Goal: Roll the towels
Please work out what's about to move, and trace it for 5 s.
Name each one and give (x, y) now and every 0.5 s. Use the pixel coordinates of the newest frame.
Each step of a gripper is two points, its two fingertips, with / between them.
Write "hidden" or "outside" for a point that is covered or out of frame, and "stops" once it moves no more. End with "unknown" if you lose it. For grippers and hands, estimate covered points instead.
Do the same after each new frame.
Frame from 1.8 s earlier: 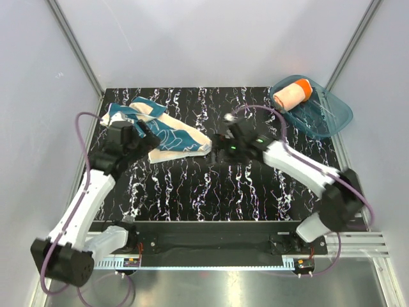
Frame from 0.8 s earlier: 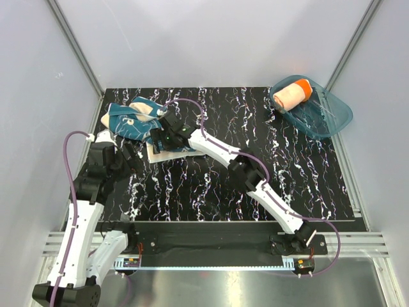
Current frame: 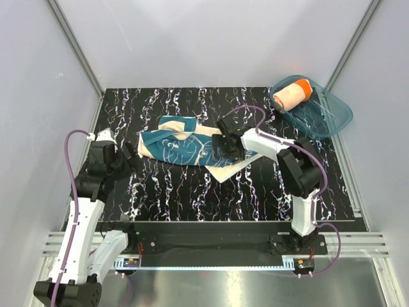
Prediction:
teal and cream Doraemon towel: (201, 146) (201, 146) (201, 146) (201, 146) (202, 146) (204, 145) (204, 145) (201, 147) (184, 150) (213, 161) (200, 170)
robot's left gripper: (120, 171)/(142, 161) (124, 170)/(146, 161) (127, 168)/(148, 159) (129, 166)/(149, 157) (140, 150)/(156, 140) (146, 142)/(158, 133) (153, 132)/(153, 132) (120, 122)/(120, 122) (112, 127)/(112, 127) (83, 133)/(83, 133) (92, 140)/(92, 138)
robot's right gripper: (215, 161)/(232, 161) (216, 185)/(235, 182) (210, 178)/(228, 174) (220, 178)/(222, 178) (226, 181)/(226, 181) (228, 183)/(228, 183) (229, 184)/(229, 184) (242, 189)/(242, 189) (258, 161)/(258, 161) (309, 137)/(309, 137) (281, 132)/(281, 132)

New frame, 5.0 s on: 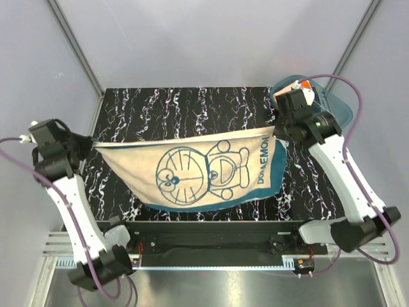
teal and cream Doraemon towel: (199, 170) (207, 151) (209, 144) (212, 144) (214, 144) (205, 147) (191, 153) (190, 151) (191, 147) stops
robot's left gripper: (92, 140)/(92, 138) (119, 119)/(131, 103) (121, 128)/(134, 114) (135, 168)/(147, 155) (148, 160)/(148, 160) (121, 155)/(124, 152) (114, 168)/(132, 157) (122, 173)/(139, 163) (122, 173)/(139, 163) (121, 171)/(137, 160) (122, 175)/(139, 164)
robot's right gripper: (281, 132)/(281, 132) (266, 125)/(266, 125) (267, 112)/(267, 112) (271, 118)/(272, 118) (266, 121)/(282, 126) (250, 136)/(268, 139) (247, 141)/(264, 144) (254, 134)/(254, 134) (249, 108)/(266, 113) (264, 137)/(282, 143) (267, 162)/(279, 167)

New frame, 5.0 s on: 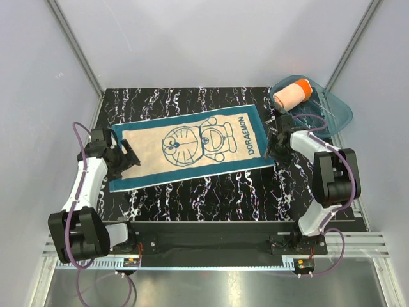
teal and cream Doraemon towel: (191, 147) (191, 147) (199, 149) (208, 150) (208, 151) (207, 152) (205, 153) (200, 155) (200, 147) (198, 143) (199, 141)
robot's left gripper: (122, 175)/(139, 164) (119, 177)/(136, 164) (116, 190)/(126, 174) (127, 189)/(141, 177) (132, 194)/(142, 186) (137, 191)/(138, 191) (132, 181)/(132, 181) (120, 177)/(120, 177) (118, 157)/(119, 157) (120, 140)/(120, 140) (122, 135)/(126, 131)
robot's right gripper: (266, 162)/(279, 167) (270, 162)/(271, 162) (279, 156)/(279, 156) (293, 153)/(293, 153) (291, 153)/(291, 153) (291, 153)/(291, 153) (294, 150)/(294, 150) (286, 164)/(286, 164) (281, 135)/(281, 135) (274, 119)/(274, 119) (268, 111)/(276, 117)

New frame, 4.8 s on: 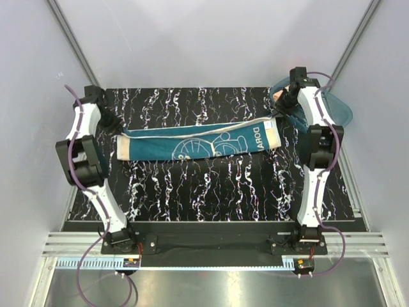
teal and cream Doraemon towel: (199, 141) (199, 140) (199, 139) (199, 139) (199, 139) (200, 139) (203, 140) (197, 138) (187, 137) (179, 138) (175, 140)
robot's left gripper: (122, 133)/(122, 133) (115, 141)/(129, 127) (97, 143)/(113, 127) (115, 168)/(134, 155) (121, 168)/(140, 156) (122, 167)/(141, 156) (123, 169)/(142, 158) (124, 170)/(143, 160) (122, 170)/(142, 160) stops
robot's right gripper: (272, 116)/(272, 116) (267, 109)/(279, 117) (273, 120)/(286, 129) (273, 138)/(283, 145) (274, 141)/(283, 148) (278, 142)/(278, 142) (291, 135)/(291, 135) (241, 109)/(241, 109) (188, 109)/(188, 109) (166, 115)/(166, 115) (151, 126)/(151, 126)

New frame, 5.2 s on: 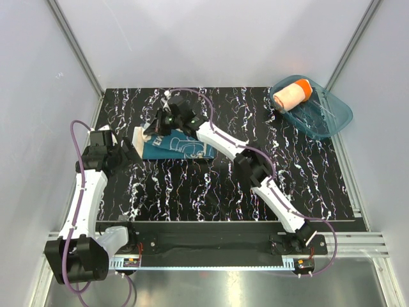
teal and cream Doraemon towel: (174, 141) (173, 141) (173, 141) (173, 141) (173, 142) (180, 150) (186, 155) stops
robot's left gripper: (119, 170)/(139, 159) (117, 170)/(137, 159) (117, 170)/(137, 159) (121, 171)/(141, 161) (122, 171)/(143, 161) (123, 171)/(143, 162) (145, 142)/(163, 137) (159, 139)/(173, 136) (162, 140)/(175, 137) (165, 136)/(169, 136) (151, 128)/(165, 127)
robot's right gripper: (145, 134)/(145, 134) (134, 142)/(147, 147) (151, 121)/(163, 126) (212, 122)/(224, 126) (209, 144)/(213, 146) (223, 168)/(225, 168) (239, 161)/(242, 162) (215, 171)/(215, 171) (212, 183)/(212, 183) stops

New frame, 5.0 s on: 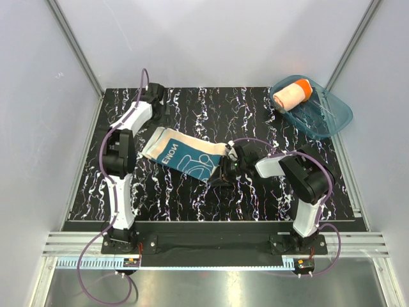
teal and cream Doraemon towel: (186, 155) (189, 154) (192, 153) (194, 156) (196, 159) (196, 159) (196, 159) (196, 159) (196, 159) (199, 161) (203, 164)
robot's left gripper: (150, 128)/(165, 127) (143, 127)/(160, 125) (156, 146)/(170, 143) (155, 151)/(169, 148) (149, 147)/(166, 145) (174, 144)/(197, 149) (215, 178)/(231, 191) (217, 182)/(232, 194) (218, 185)/(227, 190) (223, 190)/(223, 190) (221, 189)/(221, 189)
robot's right gripper: (208, 182)/(212, 184) (208, 163)/(213, 165) (219, 157)/(219, 157) (225, 155)/(225, 155) (225, 168)/(228, 170) (238, 136)/(251, 142) (259, 147)/(273, 153) (260, 151)/(274, 158) (260, 152)/(273, 159) (260, 153)/(271, 158) (247, 151)/(254, 155)

